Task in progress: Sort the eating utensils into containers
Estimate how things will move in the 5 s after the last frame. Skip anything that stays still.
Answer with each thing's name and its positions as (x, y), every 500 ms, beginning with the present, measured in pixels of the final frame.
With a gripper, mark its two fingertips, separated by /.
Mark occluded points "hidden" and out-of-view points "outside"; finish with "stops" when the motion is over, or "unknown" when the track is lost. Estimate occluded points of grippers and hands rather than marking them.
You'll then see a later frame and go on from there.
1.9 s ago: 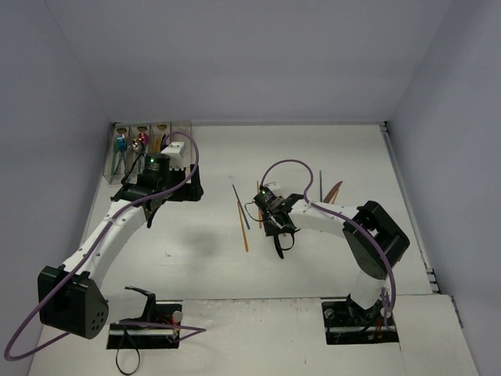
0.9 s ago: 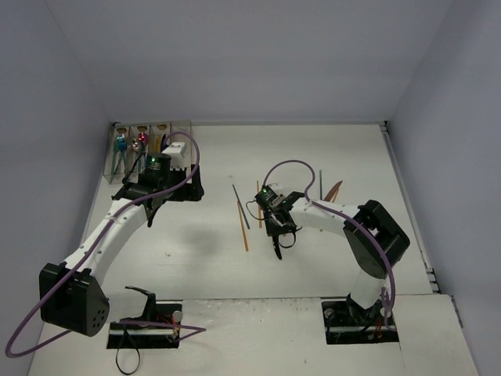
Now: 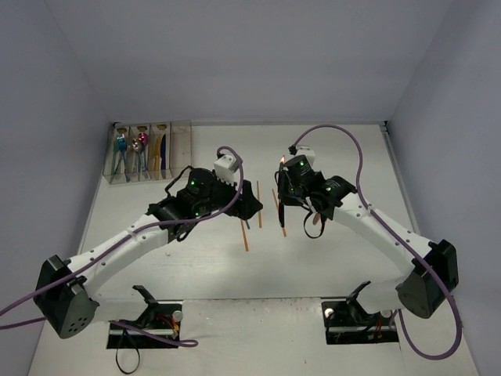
black knife: (282, 192) (276, 187) (277, 188) (239, 176) (178, 151) (165, 151) (166, 155) stops
robot's left gripper: (243, 196)/(260, 204) (267, 207)/(282, 215) (274, 208)/(275, 208) (253, 201)/(254, 201) (170, 156)/(170, 156) (161, 159)/(161, 159) (158, 163)/(163, 162) (153, 154)/(164, 152) (167, 160)/(182, 160) (175, 184)/(189, 184) (177, 184)/(191, 185)
robot's right gripper: (281, 197)/(283, 197) (275, 194)/(277, 194) (275, 194)/(276, 194) (287, 185)/(304, 192) (309, 193)/(326, 200) (307, 200)/(324, 206) (307, 202)/(324, 208) (313, 204)/(326, 209) (324, 199)/(330, 202) (327, 195)/(332, 197) (324, 199)/(329, 201)

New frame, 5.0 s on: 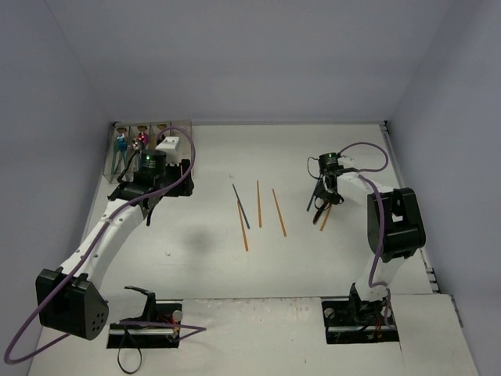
copper knife: (328, 203) (328, 203) (325, 199) (323, 195) (304, 178) (285, 175) (280, 175) (264, 175) (206, 160) (169, 152) (168, 155)
robot's left gripper: (177, 184)/(191, 185) (177, 184)/(191, 185) (177, 184)/(191, 185) (183, 185)/(197, 186) (239, 190)/(252, 194) (274, 198)/(287, 202) (278, 198)/(282, 199) (272, 200)/(272, 200) (190, 171)/(191, 171) (164, 157)/(164, 157) (156, 162)/(162, 162)
robot's right gripper: (324, 199)/(329, 202) (324, 203)/(329, 206) (323, 201)/(325, 202) (322, 199)/(324, 200) (307, 178)/(309, 178) (282, 179)/(283, 179) (277, 179)/(279, 180) (273, 177)/(282, 180) (295, 179)/(306, 183) (301, 190)/(312, 193) (302, 193)/(314, 196)

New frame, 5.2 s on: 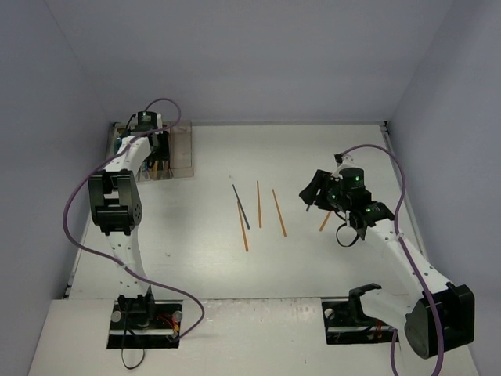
orange chopstick: (243, 226) (243, 226) (243, 226) (238, 225) (229, 219) (205, 181) (183, 150) (186, 157) stops
blue chopstick: (241, 207) (241, 207) (241, 207) (249, 206) (257, 205) (257, 205) (257, 205) (257, 205) (257, 205) (253, 205) (250, 204)
robot's left gripper: (155, 161)/(164, 160) (202, 176)/(217, 175) (227, 221)/(242, 221) (238, 230)/(245, 230) (229, 226)/(229, 226) (188, 145)/(188, 145) (182, 153)/(184, 153) (199, 149)/(207, 149) (250, 200)/(257, 202) (251, 205)/(257, 206) (250, 204)/(250, 205)
robot's right gripper: (302, 195)/(313, 198) (305, 196)/(316, 199) (305, 199)/(317, 201) (306, 200)/(318, 203) (306, 200)/(318, 203) (307, 202)/(319, 205) (307, 206)/(318, 209) (307, 208)/(318, 211) stops

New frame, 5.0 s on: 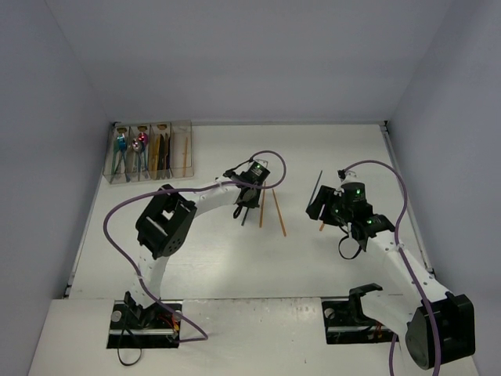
blue chopstick: (250, 204) (215, 172) (182, 140) (190, 156) stops
orange chopstick: (262, 204) (262, 204) (262, 204) (262, 204) (262, 204) (262, 204) (258, 201) (229, 177) (186, 145) (186, 156) (186, 157)
robot's left gripper: (249, 204)/(249, 204) (211, 158)/(211, 158) (184, 142)/(184, 142) (181, 147)/(189, 146) (221, 160)/(235, 161) (254, 211)/(267, 215) (260, 209)/(260, 209) (223, 178)/(223, 178) (183, 144)/(183, 144) (181, 151)/(197, 150) (248, 198)/(264, 198)
robot's right gripper: (309, 211)/(321, 214) (310, 210)/(330, 214) (317, 202)/(342, 207) (319, 203)/(345, 208) (321, 201)/(348, 207) stops

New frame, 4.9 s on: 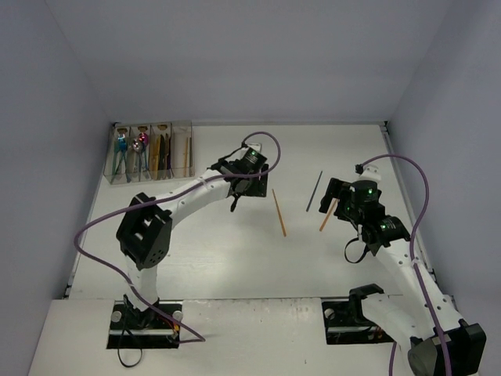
orange chopstick: (279, 213) (279, 213) (277, 213) (260, 211) (225, 177) (182, 138) (184, 149) (179, 156) (179, 156) hidden hidden
orange chopstick: (330, 210) (330, 210) (330, 210) (330, 210) (330, 210) (330, 210) (330, 210) (330, 210) (330, 210) (328, 206) (318, 187)
robot's left gripper: (241, 189)/(258, 190) (266, 209)/(281, 209) (265, 210)/(277, 211) (260, 211)/(260, 211) (230, 186)/(230, 186) (180, 136)/(180, 136) (180, 145)/(185, 145) (174, 128)/(197, 128) (177, 162)/(203, 164) (183, 168)/(208, 171) (215, 172)/(237, 176)
robot's right gripper: (323, 201)/(350, 208) (323, 202)/(350, 209) (323, 202)/(350, 209) (323, 202)/(350, 209) (323, 202)/(350, 209) (322, 203)/(349, 210) (322, 207)/(347, 215) (325, 217)/(347, 226) (322, 218)/(335, 223) (327, 220)/(327, 220) (316, 198)/(316, 198)

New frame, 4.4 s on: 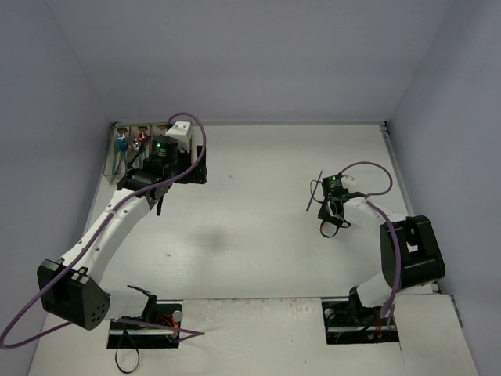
orange chopstick: (330, 210) (320, 191) (310, 172) (302, 163) (298, 163) (298, 164) (285, 164) (203, 153) (186, 155) (186, 157) hidden
robot's left gripper: (180, 168)/(205, 171) (204, 172)/(227, 176) (254, 186)/(273, 192) (272, 193)/(290, 200) (280, 189)/(292, 194) (289, 190)/(292, 191) (278, 191)/(279, 191) (197, 165)/(197, 165) (185, 163)/(185, 163) (181, 164)/(187, 164) (186, 151)/(208, 151)
robot's right gripper: (326, 220)/(327, 220) (323, 209)/(323, 209) (306, 184)/(306, 184) (297, 180)/(297, 180) (294, 179)/(294, 179) (292, 180)/(292, 180) (288, 181)/(297, 186) (305, 189)/(321, 195) (305, 195)/(321, 200) (306, 204)/(323, 210) (309, 198)/(322, 202)

